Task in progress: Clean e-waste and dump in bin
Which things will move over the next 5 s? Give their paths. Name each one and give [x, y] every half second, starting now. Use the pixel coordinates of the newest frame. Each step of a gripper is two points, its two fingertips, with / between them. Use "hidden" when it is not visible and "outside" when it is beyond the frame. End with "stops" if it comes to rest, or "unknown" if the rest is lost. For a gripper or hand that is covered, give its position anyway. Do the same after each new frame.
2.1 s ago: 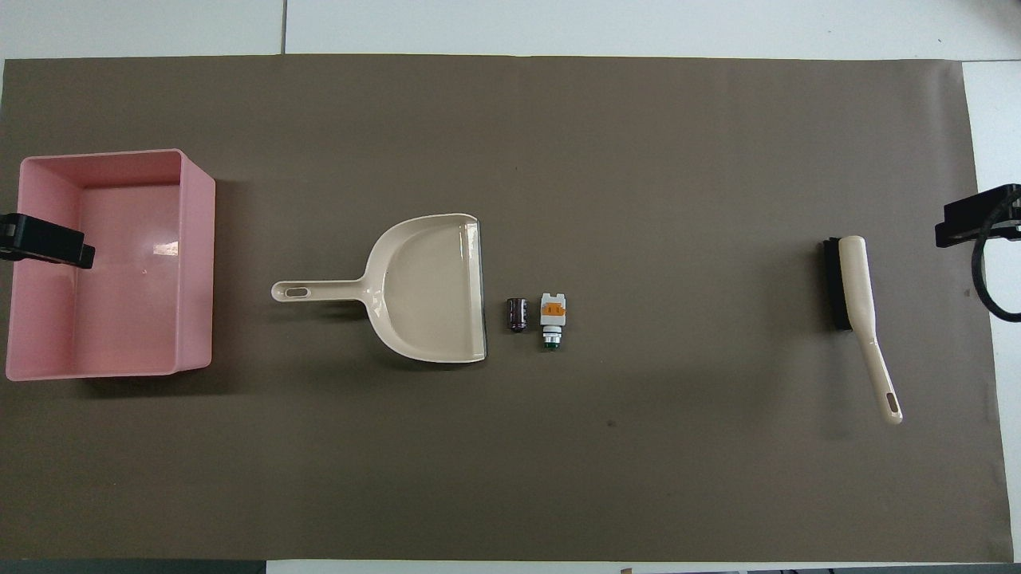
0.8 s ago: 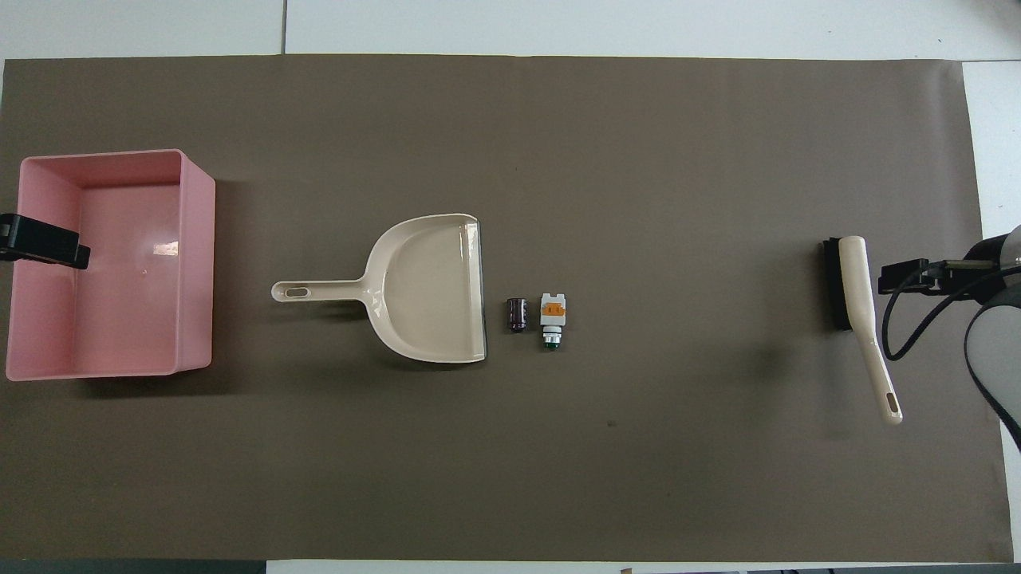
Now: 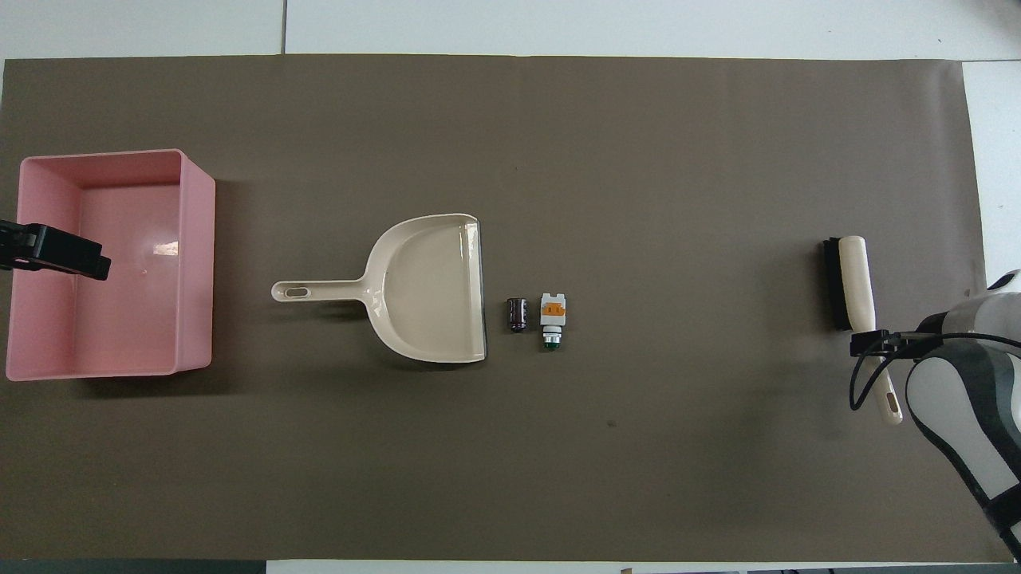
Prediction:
beige dustpan: [405, 289] [405, 289] [405, 289] [405, 289] [405, 289] [405, 289] [405, 289] [405, 289] [404, 296] [413, 310] [414, 312]
beige hand brush with black bristles: [860, 316] [860, 316] [863, 317] [826, 298] [750, 289] [662, 299] [642, 303] [619, 314] [595, 331] [528, 349] [452, 345]
black capacitor: [517, 314] [517, 314] [517, 314] [517, 314] [517, 314] [517, 314] [517, 314] [517, 314] [517, 314] [483, 313] [402, 301]
grey push-button switch: [552, 319] [552, 319] [552, 319] [552, 319] [552, 319] [552, 319] [552, 319] [552, 319] [552, 319] [505, 327] [425, 338]
robot's left gripper: [90, 266]/outside [86, 284]/outside [209, 307]/[142, 259] [261, 315]/[234, 249] [316, 313]/[309, 251] [341, 322]/[335, 265] [342, 322]/[337, 267] [343, 302]/[341, 282] [340, 303]/[340, 284] [349, 318]/[350, 298] [348, 319]/[349, 299]
robot's right gripper: [916, 351]/[858, 346] [902, 358]/[851, 354] [878, 361]/[862, 360] [872, 350]/[857, 351] [770, 327]/[752, 328] [675, 342]/[658, 342] [664, 345]/[647, 346] [645, 356]/[628, 357] [628, 376]/[612, 378] [552, 401]/[537, 402] [471, 397]/[455, 397]

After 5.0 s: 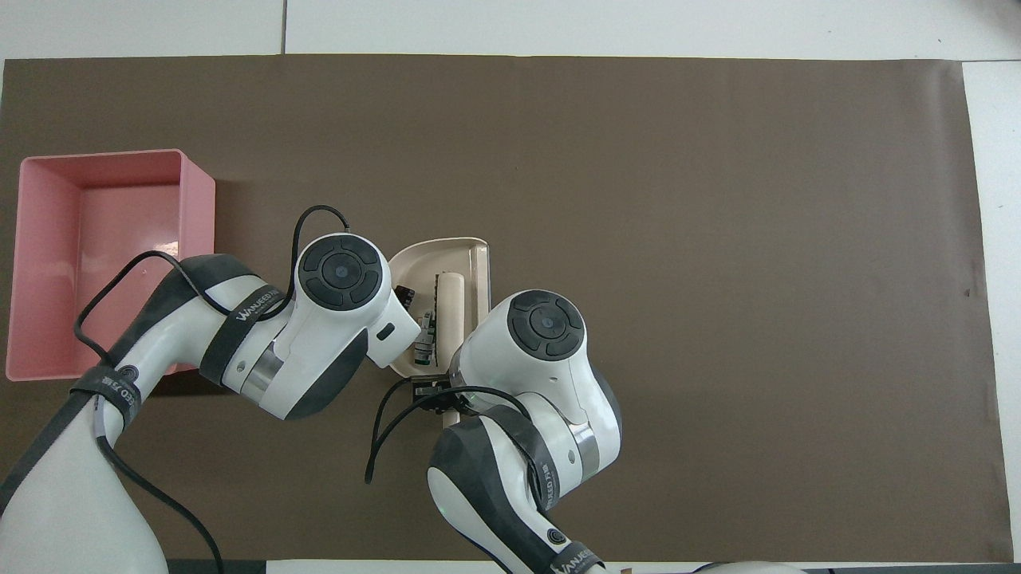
beige dustpan: [413, 312] [418, 312] [408, 298] [343, 256] [206, 224] [58, 228] [3, 212] [0, 225] [4, 229] stops
beige hand brush with black bristles: [451, 346] [463, 335] [592, 303] [753, 279] [854, 296] [874, 318] [878, 312] [872, 311] stops
black capacitor: [402, 301] [406, 303] [398, 291] [337, 253] [203, 225] [70, 230] hidden [23, 221] [140, 211] [163, 194] [161, 190]
grey push-button switch: [424, 338] [427, 334] [420, 319] [356, 284] [216, 259] [67, 261] [1, 238] [20, 256] [141, 268] [172, 271] [172, 271]
robot's left gripper: [348, 319]/[348, 300] [352, 317]/[353, 297] [354, 311]/[354, 292] [305, 277]/[305, 256] [129, 250]/[128, 227] outside outside outside outside outside outside
robot's right gripper: [473, 399]/[458, 399] [485, 392]/[468, 393] [596, 368]/[578, 367] [784, 318]/[766, 316] [888, 341]/[871, 343] [896, 361]/[880, 363] [897, 357]/[881, 358] [893, 355]/[874, 356] [947, 300]/[883, 303] [976, 245]/[895, 237] outside/[943, 234]

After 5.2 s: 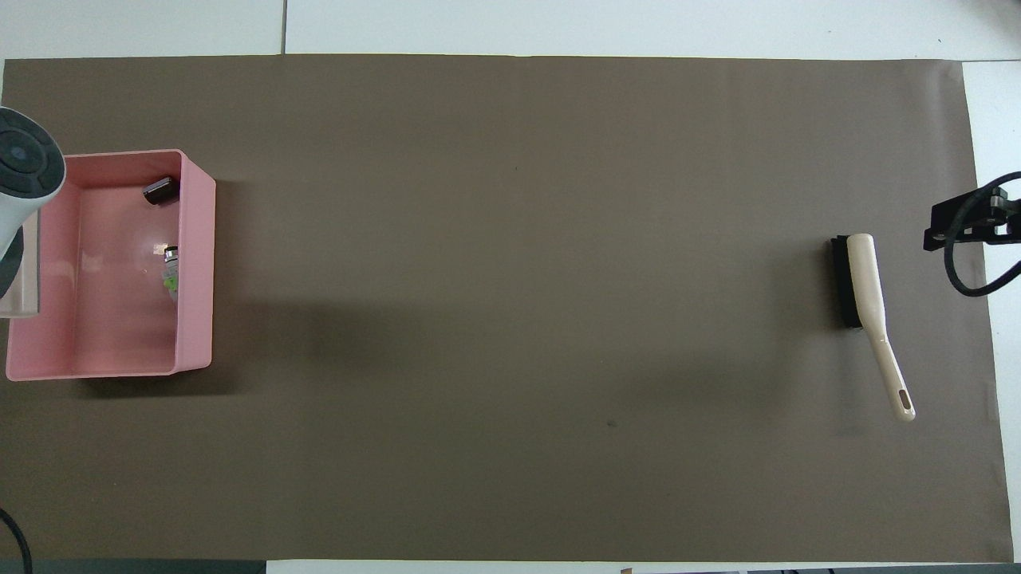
beige dustpan: [5, 233] [32, 230] [181, 241] [330, 268] [396, 295] [411, 301] stops
robot's left gripper: outside outside [90, 235]/[92, 209] [251, 263]/[255, 240] [340, 299]/[342, 279] [345, 302]/[346, 282] [339, 315]/[340, 259] [277, 310]/[266, 246] [183, 310]/[156, 251] [155, 301]/[98, 256] [181, 252]/[100, 258]
robot's right gripper: outside/[933, 237] [996, 246]/[906, 235] [1005, 239]/[916, 234] stops

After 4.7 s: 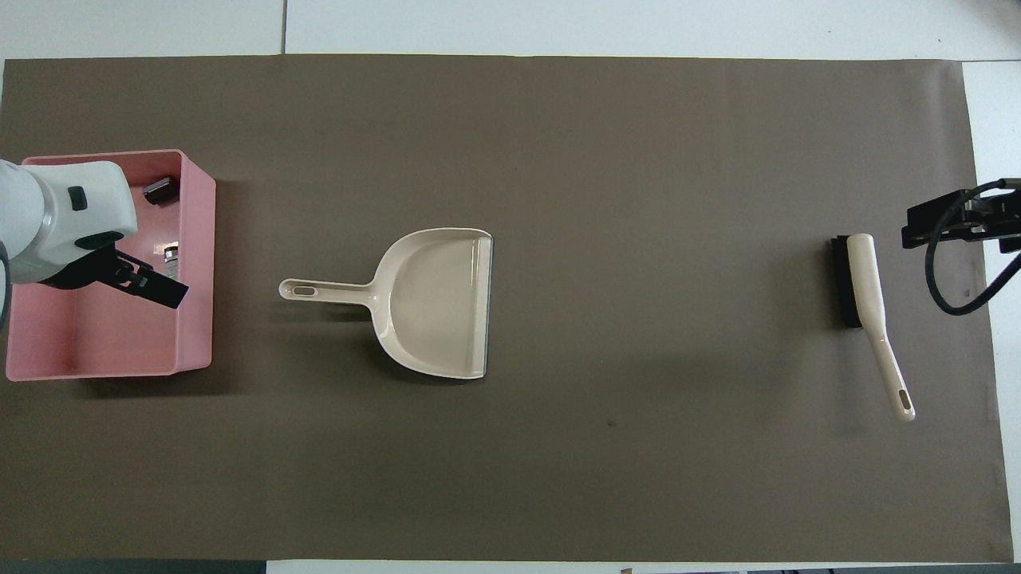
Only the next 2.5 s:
robot's left gripper: [172, 289]/[101, 261] [164, 238]/[80, 250] [128, 235]/[36, 244] [138, 257]/[49, 258] [140, 253]/[52, 254] [139, 244]/[51, 244]

